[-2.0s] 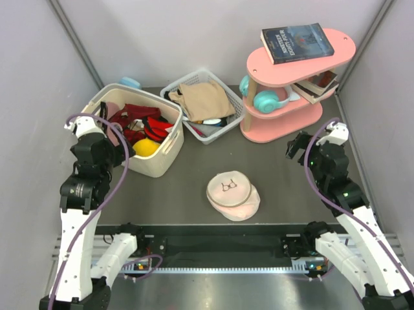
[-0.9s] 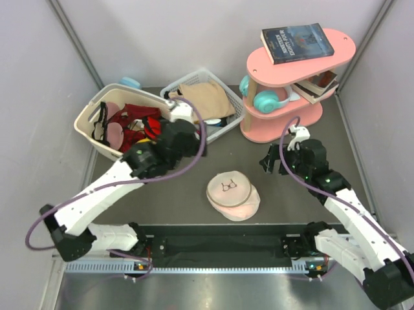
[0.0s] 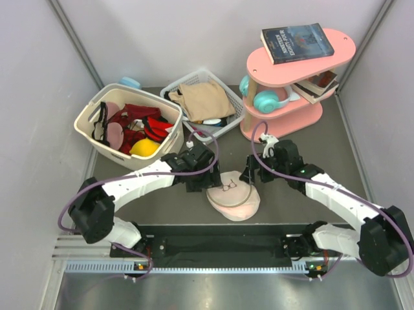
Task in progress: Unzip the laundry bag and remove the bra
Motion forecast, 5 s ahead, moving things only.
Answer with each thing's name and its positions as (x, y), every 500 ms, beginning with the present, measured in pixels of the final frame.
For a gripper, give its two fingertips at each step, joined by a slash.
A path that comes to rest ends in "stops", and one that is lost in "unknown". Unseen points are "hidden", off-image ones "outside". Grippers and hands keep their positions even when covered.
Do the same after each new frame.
pale pink mesh laundry bag: (233, 196) (234, 193) (235, 181) (237, 171) (234, 173) (233, 173) (233, 173) (232, 171) (224, 167) (223, 167) (223, 164)
robot's left gripper: (202, 190)/(221, 186) (219, 181)/(234, 174) (246, 142)/(260, 135) (212, 159)/(231, 153) (218, 171)/(236, 164) (205, 161)/(224, 153) (210, 174)/(228, 169) (222, 174)/(223, 174) (215, 163)/(215, 163) (218, 163)/(218, 163) (217, 160)/(217, 160)
robot's right gripper: (240, 178)/(257, 173) (233, 190)/(248, 185) (234, 186)/(248, 179) (243, 165)/(260, 161) (236, 177)/(251, 173) (241, 174)/(258, 168) (253, 176)/(273, 171) (254, 179)/(273, 174) (247, 184)/(259, 178) (243, 180)/(253, 176) (243, 180)/(252, 176)

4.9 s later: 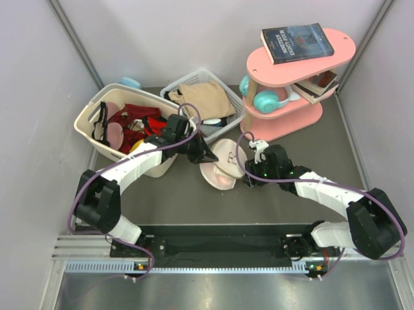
pale pink mesh laundry bag: (223, 164) (223, 163) (225, 162) (228, 159) (230, 155) (234, 153) (238, 164) (233, 171) (230, 175) stops
robot's left gripper: (217, 160)/(217, 160) (217, 159)/(217, 159) (220, 158)/(220, 158) (224, 151)/(224, 150) (226, 146)/(226, 146) (227, 145)/(227, 145) (223, 150)/(231, 140) (202, 169)/(217, 160) (213, 178)/(226, 168) (220, 177)/(228, 171) (225, 175)/(225, 175)
robot's right gripper: (243, 180)/(252, 176) (244, 174)/(246, 173) (248, 173)/(248, 173) (251, 172)/(256, 170) (251, 167)/(259, 163) (256, 161)/(256, 161) (262, 164)/(262, 164) (246, 180)/(246, 180) (233, 184)/(233, 184) stops

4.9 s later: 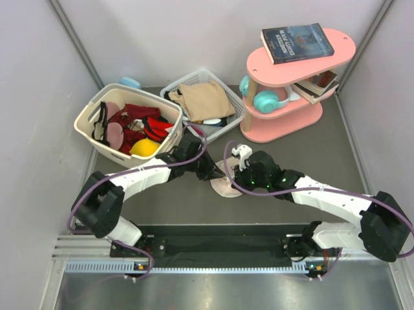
pale pink mesh laundry bag: (230, 176) (230, 176) (231, 176) (228, 172) (226, 171) (225, 172) (226, 172) (225, 168) stops
robot's left gripper: (225, 175)/(225, 175) (224, 173)/(224, 173) (218, 172)/(218, 172) (221, 157)/(229, 153) (201, 175)/(215, 168) (215, 172)/(215, 171) (215, 170)/(215, 170) (211, 166)/(211, 166) (215, 157)/(221, 154) (204, 169)/(217, 160) (210, 170)/(217, 165)
robot's right gripper: (232, 185)/(232, 185) (234, 184)/(234, 184) (245, 182)/(245, 182) (234, 185)/(234, 185) (219, 183)/(219, 183) (217, 187)/(217, 187) (218, 186)/(218, 186) (232, 184)/(232, 184) (230, 183)/(230, 183) (219, 181)/(219, 181) (215, 184)/(215, 184)

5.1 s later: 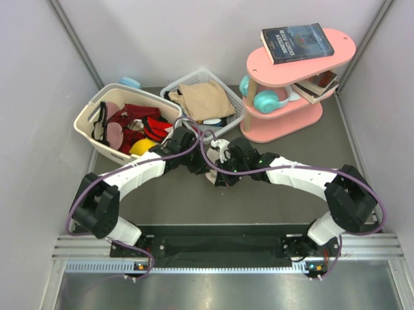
robot's left gripper: (213, 170)/(216, 168) (214, 169)/(214, 169) (214, 168)/(214, 167) (213, 167)/(213, 167) (211, 167)/(211, 167) (207, 168)/(207, 168) (202, 165)/(202, 165) (189, 163)/(205, 156) (197, 176)/(212, 166) (205, 176)/(209, 173) (209, 173)/(209, 173)
robot's right gripper: (215, 184)/(216, 184) (217, 185)/(217, 185) (222, 184)/(222, 184) (226, 183)/(226, 183) (227, 181)/(227, 181) (230, 182)/(230, 182) (232, 179)/(232, 179) (233, 181)/(233, 181) (222, 186)/(222, 186) (215, 188)/(215, 188) (217, 187)/(217, 187)

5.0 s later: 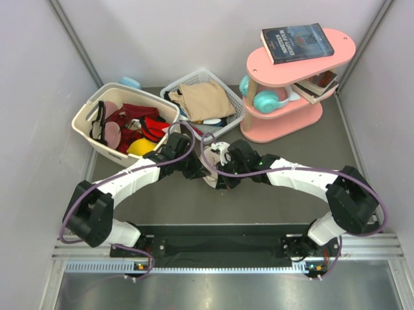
pale pink mesh laundry bag: (218, 167) (218, 167) (224, 161) (222, 164) (219, 167) (219, 167) (216, 165) (218, 163) (217, 163) (216, 168) (215, 168)
robot's left gripper: (209, 173)/(209, 173) (209, 171)/(209, 171) (212, 159)/(216, 157) (196, 175)/(210, 166) (202, 170)/(204, 168) (203, 168)/(203, 168) (202, 169)/(202, 169) (204, 162)/(205, 162) (194, 168)/(207, 159) (196, 173)/(204, 167) (201, 169)/(201, 169)
robot's right gripper: (217, 187)/(217, 187) (230, 183)/(230, 183) (227, 181)/(227, 181) (209, 178)/(209, 178) (206, 184)/(206, 184) (207, 183)/(207, 183) (224, 181)/(224, 181) (226, 180)/(226, 180) (213, 179)/(213, 179) (204, 185)/(204, 185) (205, 185)/(205, 185)

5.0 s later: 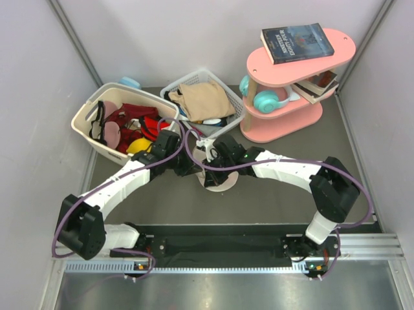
robot's left gripper: (201, 169)/(201, 169) (199, 170)/(199, 170) (195, 173)/(198, 171) (192, 178)/(204, 170) (196, 174)/(206, 166) (192, 184)/(202, 179) (192, 184)/(201, 182) (195, 182)/(203, 183) (199, 183)/(204, 184) (203, 181)/(203, 181) (209, 180)/(209, 180)
robot's right gripper: (205, 185)/(205, 185) (215, 179)/(215, 179) (224, 177)/(224, 176) (211, 182)/(211, 182) (207, 184)/(207, 184) (207, 184)/(208, 184) (207, 185)/(207, 185) (208, 184)/(208, 184) (208, 184)/(208, 184) (218, 176)/(218, 176) (227, 170)/(228, 170)

